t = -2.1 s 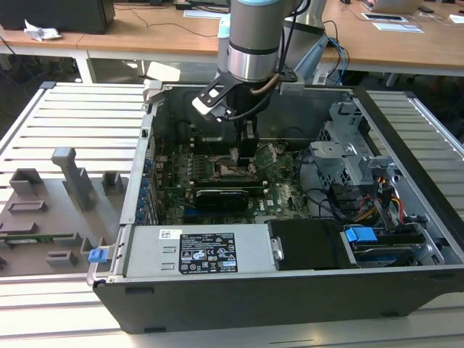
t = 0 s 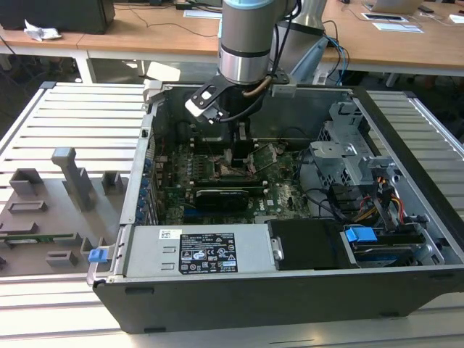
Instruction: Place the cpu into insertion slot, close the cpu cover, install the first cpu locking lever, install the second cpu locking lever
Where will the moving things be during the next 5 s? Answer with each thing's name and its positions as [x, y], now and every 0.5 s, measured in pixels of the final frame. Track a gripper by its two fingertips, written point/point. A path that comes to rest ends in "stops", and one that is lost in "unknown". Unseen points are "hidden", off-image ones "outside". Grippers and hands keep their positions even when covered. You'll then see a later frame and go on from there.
square silver CPU: [236, 157] [235, 158] [236, 159] [236, 159] [235, 160] [235, 160] [234, 162] [233, 163] stops
gripper: [237, 166]/[235, 152] [237, 169]/[235, 154] [236, 168]/[235, 153] [236, 168]/[234, 153] [236, 170]/[234, 155] [235, 170]/[233, 156] [234, 172]/[232, 158] stops

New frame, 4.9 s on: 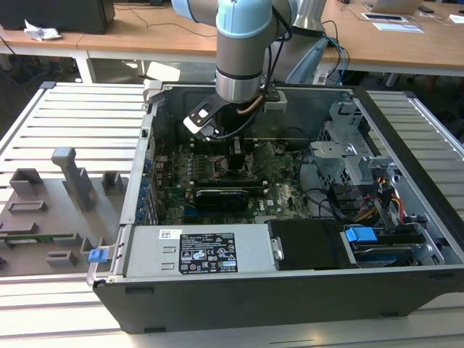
gripper: [233, 175]/[230, 161] [233, 176]/[230, 160] [233, 175]/[230, 159] [233, 171]/[231, 158] [228, 168]/[228, 165] [227, 167]/[227, 167] [227, 168]/[227, 168] [237, 169]/[237, 168] [239, 166]/[239, 166] [240, 161]/[240, 161] [241, 154]/[241, 153]

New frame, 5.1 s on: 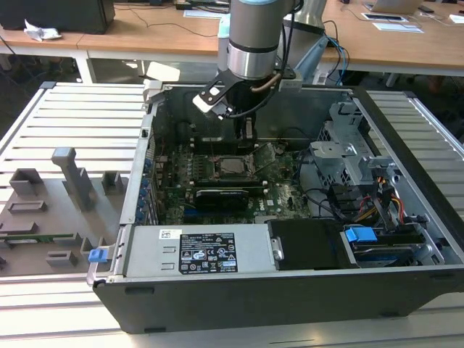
gripper: [241, 153]/[241, 153] [242, 146]/[242, 146] [242, 142]/[242, 142] [242, 141]/[242, 141] [242, 141]/[242, 141] [243, 141]/[243, 141] [254, 141]/[254, 141] [267, 141]/[267, 141] [274, 141]/[274, 141] [282, 141]/[282, 140] [290, 140]/[290, 140]

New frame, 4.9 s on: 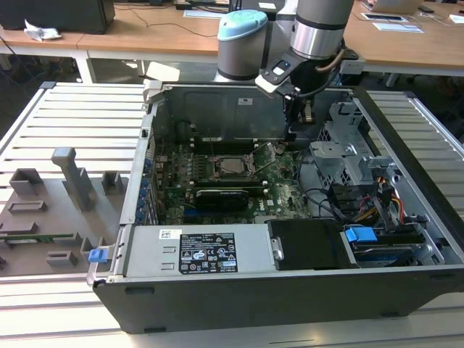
gripper: [289, 140]/[289, 140] [294, 141]/[293, 140] [292, 146]/[292, 146] [292, 148]/[292, 148] [291, 150]/[291, 150] [287, 151]/[287, 151] [283, 152]/[283, 152] [283, 153]/[283, 153] [278, 154]/[278, 154] [273, 154]/[273, 154] [270, 154]/[270, 154]

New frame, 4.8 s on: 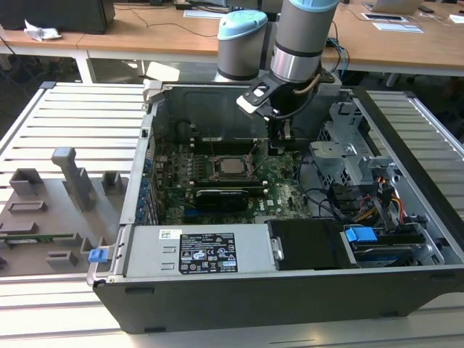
metal CPU socket cover: [259, 155] [257, 155] [255, 154] [254, 154] [253, 154] [252, 154] [251, 154] [249, 154] [242, 158] [233, 165] [233, 165]
gripper: [271, 154]/[271, 154] [269, 154]/[268, 154] [267, 154]/[267, 154] [265, 154]/[265, 154] [263, 154]/[263, 154] [262, 154]/[262, 154] [261, 154]/[260, 154] [259, 154]/[258, 154] [257, 155]/[257, 154] [254, 155]/[254, 154] [250, 155]/[250, 154]

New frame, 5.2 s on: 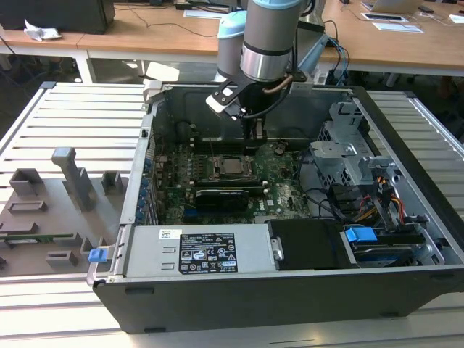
gripper: [248, 155]/[248, 154] [244, 155]/[244, 154] [242, 155]/[242, 154] [238, 155]/[238, 155] [233, 158]/[233, 158] [228, 161]/[228, 161] [223, 163]/[223, 163] [220, 164]/[220, 163] [219, 165]/[219, 164] stops

